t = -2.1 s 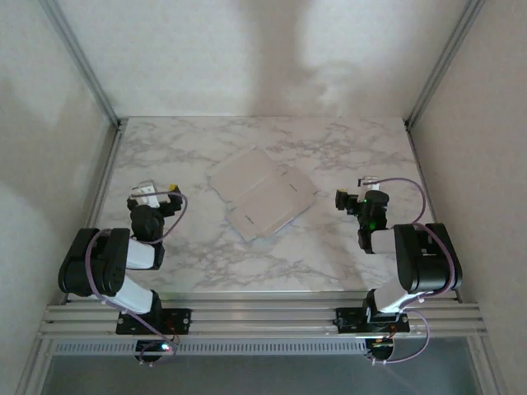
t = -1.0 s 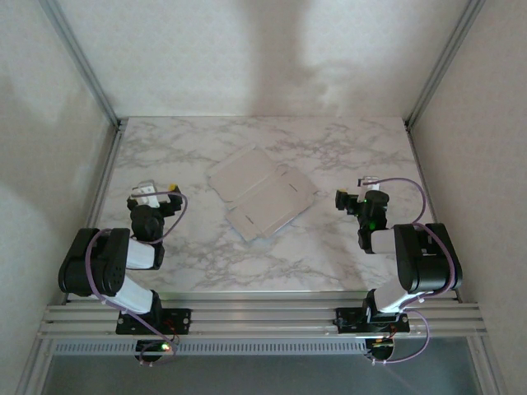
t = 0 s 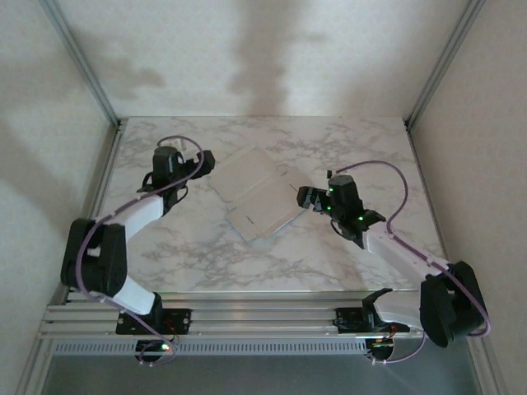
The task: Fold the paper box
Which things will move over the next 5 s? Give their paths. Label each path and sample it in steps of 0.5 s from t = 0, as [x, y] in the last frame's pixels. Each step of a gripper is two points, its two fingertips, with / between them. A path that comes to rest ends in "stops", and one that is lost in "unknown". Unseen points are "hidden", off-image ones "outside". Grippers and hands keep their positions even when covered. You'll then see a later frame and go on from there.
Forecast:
cardboard box with blue exterior: [262, 193] [262, 193] [267, 197] [273, 201] [276, 202] [276, 202] [275, 202] [274, 202] [274, 203] [280, 208] [283, 211]
robot's left gripper: [185, 163]/[209, 155] [227, 162]/[248, 156] [228, 175]/[250, 169] [228, 199]/[248, 190] [240, 200]/[257, 190] [240, 184]/[261, 177] [244, 187]/[266, 183] [244, 190]/[266, 184] [238, 205]/[260, 196] [256, 224]/[277, 215] [242, 177]/[262, 171]
robot's right gripper: [303, 192]/[329, 197] [273, 206]/[296, 216] [263, 205]/[286, 215] [273, 193]/[296, 205] [275, 178]/[300, 186] [288, 198]/[313, 206] [287, 207]/[311, 220] [287, 207]/[310, 221] [287, 192]/[310, 204] [276, 177]/[300, 186] [290, 188]/[315, 193]

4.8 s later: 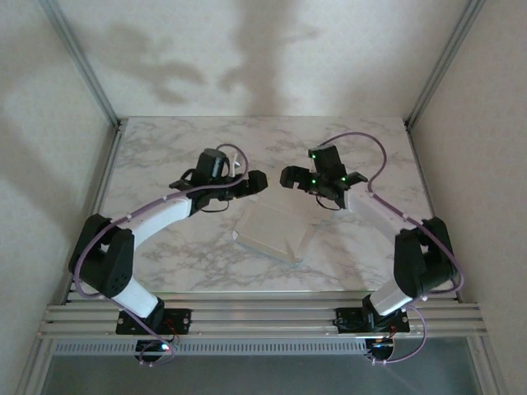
cardboard box with blue exterior: [283, 211] [283, 211] [283, 211] [283, 211] [282, 210] [281, 209] [280, 209] [279, 208] [275, 208] [271, 208] [267, 208]
robot's left gripper: [246, 188]/[266, 182] [247, 174]/[265, 171] [243, 191]/[260, 188] [244, 197]/[262, 194] [247, 196]/[264, 193] [252, 195]/[268, 193] [259, 196]/[274, 194] [260, 198]/[276, 196] [258, 193]/[274, 190] [232, 167]/[249, 164] [225, 173]/[238, 170]
robot's right gripper: [285, 178]/[310, 185] [289, 206]/[314, 210] [280, 219]/[304, 225] [280, 223]/[304, 231] [277, 222]/[301, 229] [276, 221]/[300, 229] [275, 221]/[300, 228] [275, 221]/[299, 228] [273, 221]/[298, 227] [267, 225]/[293, 225] [265, 225]/[290, 225]

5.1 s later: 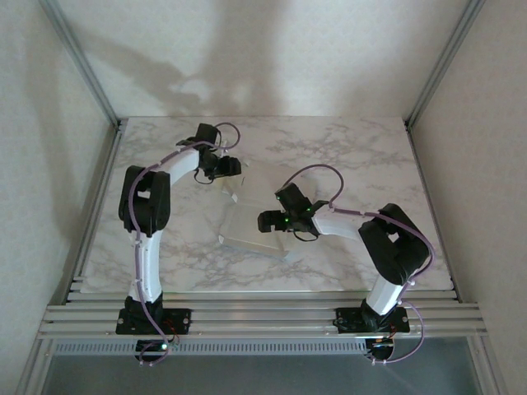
cardboard box with blue exterior: [266, 207] [264, 207] [263, 207] [268, 207] [272, 208] [278, 216] [282, 219] [285, 222] [283, 222] [278, 221] [274, 221]
robot's left gripper: [226, 175]/[239, 172] [225, 177]/[239, 174] [226, 177]/[236, 175] [232, 176]/[234, 175] [240, 172]/[240, 172] [247, 179]/[247, 179] [254, 181]/[254, 181] [256, 183]/[256, 183] [256, 183]/[257, 183] [258, 180]/[258, 180] [256, 177]/[259, 179]
robot's right gripper: [263, 225]/[288, 224] [262, 225]/[287, 224] [261, 225]/[286, 224] [260, 224]/[285, 223] [269, 229]/[293, 226] [282, 182]/[298, 178] [295, 168]/[308, 166] [293, 177]/[304, 175] [293, 178]/[301, 177] [298, 176]/[300, 176] [296, 181]/[296, 181]

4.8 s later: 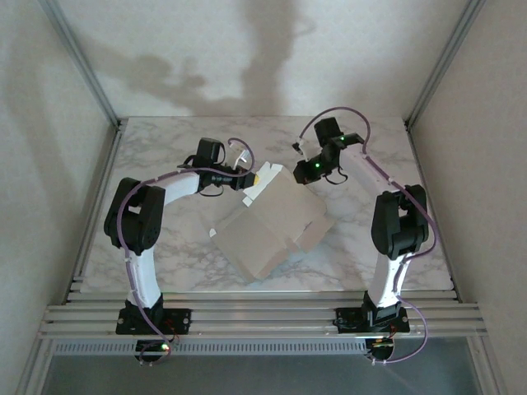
cardboard box with blue exterior: [273, 221] [275, 221] [281, 222] [286, 223] [284, 227] [282, 230] [280, 230] [278, 230] [279, 229] [283, 221] [287, 214]
robot's left gripper: [258, 179]/[258, 180] [244, 165]/[255, 167] [231, 162]/[249, 161] [228, 163]/[245, 164] [230, 163]/[246, 166] [241, 173]/[250, 177] [250, 169]/[256, 176] [262, 176]/[266, 183] [264, 182]/[265, 184] [262, 182]/[262, 182] [256, 178]/[256, 178]
robot's right gripper: [296, 180]/[296, 180] [293, 180]/[293, 180] [297, 176]/[297, 176] [295, 179]/[295, 179] [291, 189]/[291, 189] [291, 189]/[291, 189] [291, 189]/[291, 189] [291, 190]/[291, 190] [291, 190]/[291, 190] [289, 192]/[293, 187] [288, 191]/[303, 183]

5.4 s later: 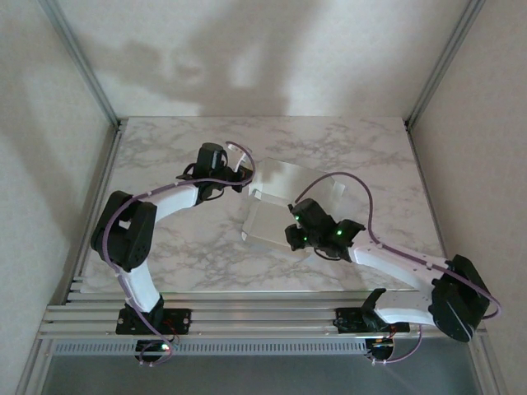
cardboard box with blue exterior: [290, 207] [288, 206] [284, 204] [282, 207] [279, 210] [277, 212] [276, 214] stops
robot's left gripper: [253, 173]/[254, 173] [255, 174]/[256, 174] [255, 175]/[256, 175] [253, 178]/[254, 178] [252, 181]/[253, 181] [252, 184]/[253, 185] [252, 185]/[253, 185] [252, 185]/[253, 186] stops
robot's right gripper: [289, 233]/[292, 233] [287, 244]/[287, 244] [278, 239]/[278, 239] [274, 240]/[274, 240] [271, 241]/[271, 241] [267, 242]/[267, 242] [264, 236]/[264, 236] [276, 185]/[279, 185] [272, 164]/[279, 167] [260, 162]/[269, 166] [257, 167]/[266, 170]

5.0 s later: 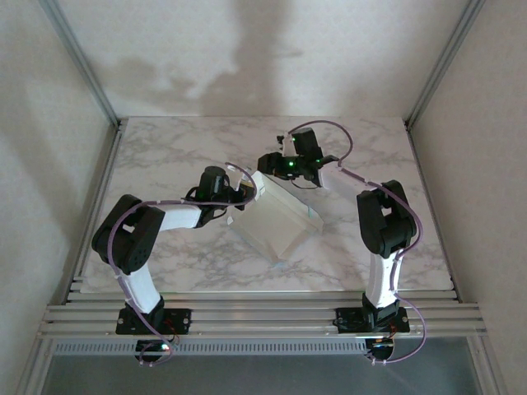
robot's left gripper: [254, 189]/[255, 189] [254, 189]/[255, 189] [253, 189]/[254, 190] [253, 190]/[255, 191] [246, 184]/[253, 188] [224, 185]/[233, 187] [235, 189]/[243, 192] [247, 186]/[255, 190] [255, 185]/[262, 189] [258, 185]/[263, 187] [261, 183]/[263, 184]

